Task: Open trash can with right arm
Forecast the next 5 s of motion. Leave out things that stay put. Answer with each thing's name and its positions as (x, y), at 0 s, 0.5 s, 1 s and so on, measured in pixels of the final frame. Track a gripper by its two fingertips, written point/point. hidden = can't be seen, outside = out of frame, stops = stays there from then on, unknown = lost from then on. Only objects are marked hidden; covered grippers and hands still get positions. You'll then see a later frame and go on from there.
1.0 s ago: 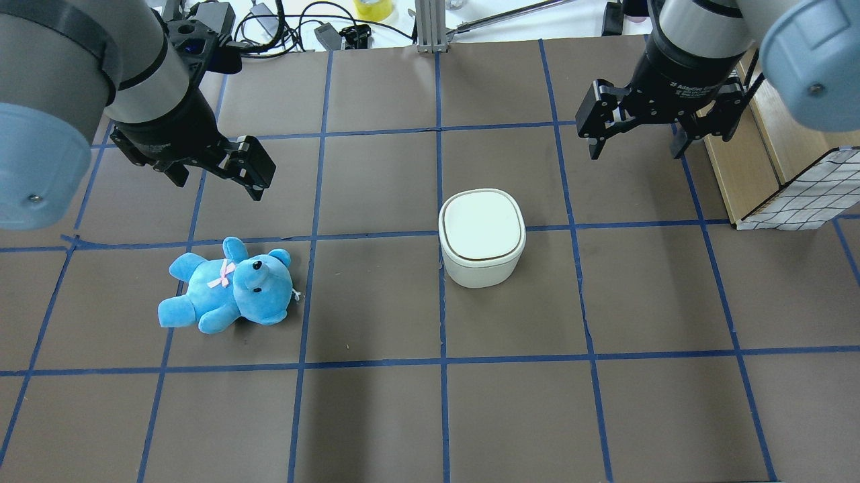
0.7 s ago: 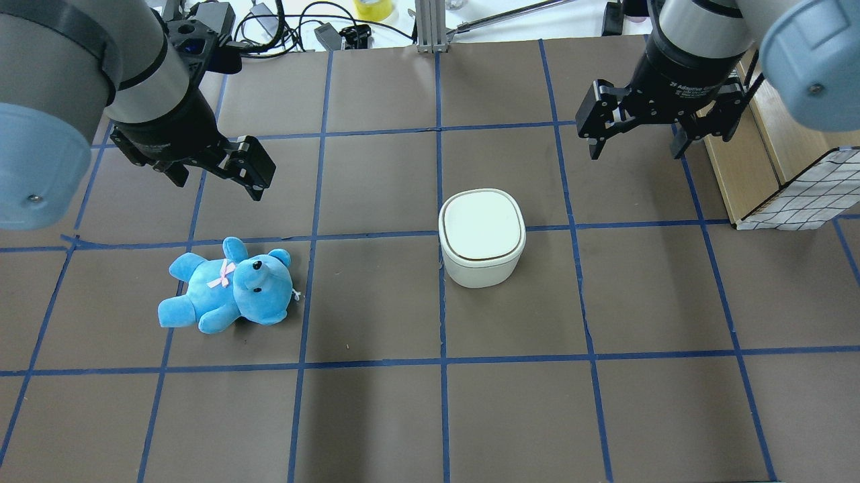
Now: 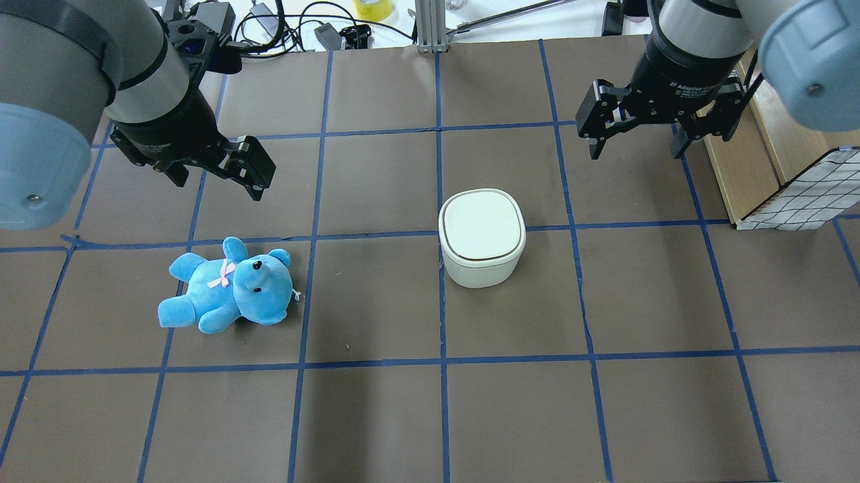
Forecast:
robot's right gripper: (597, 154)/(672, 153) (597, 153)/(672, 153) (595, 153)/(668, 153) (600, 160)/(646, 160) (601, 155)/(650, 156) (595, 145)/(670, 146) (591, 142)/(667, 143) (583, 144)/(655, 145) (573, 158)/(592, 160) (530, 173)/(530, 173) (511, 206)/(511, 206)

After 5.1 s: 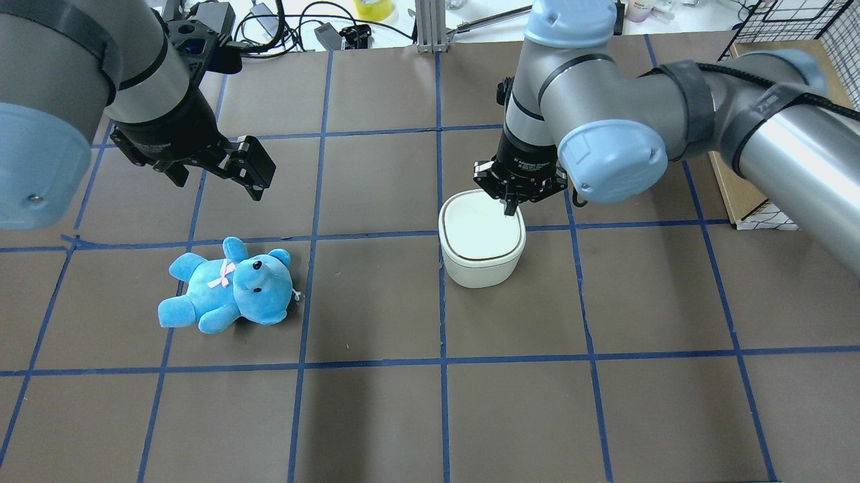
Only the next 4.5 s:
robot's right gripper: (511, 211)/(511, 211) (510, 224)/(510, 224) (510, 225)/(510, 225) (510, 222)/(510, 222) (505, 189)/(518, 190) (508, 144)/(569, 150) (549, 124)/(622, 130) (608, 119)/(684, 121) (615, 123)/(691, 125) (615, 123)/(691, 125)

